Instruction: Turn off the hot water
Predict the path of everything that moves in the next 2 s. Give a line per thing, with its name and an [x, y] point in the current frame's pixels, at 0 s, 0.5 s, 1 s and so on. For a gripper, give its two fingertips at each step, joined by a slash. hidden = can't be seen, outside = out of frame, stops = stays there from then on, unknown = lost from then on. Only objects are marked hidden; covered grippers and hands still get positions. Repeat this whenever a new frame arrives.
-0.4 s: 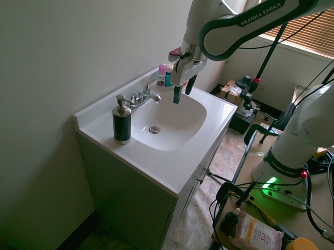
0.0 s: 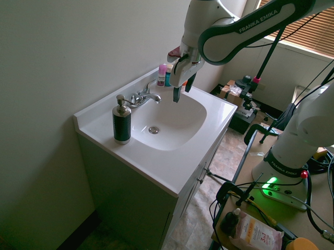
white robot gripper with black fingers: [176, 102]/[187, 92] [158, 100]/[170, 87] [146, 95]/[158, 83] [138, 98]/[150, 86] [131, 101]/[143, 89]

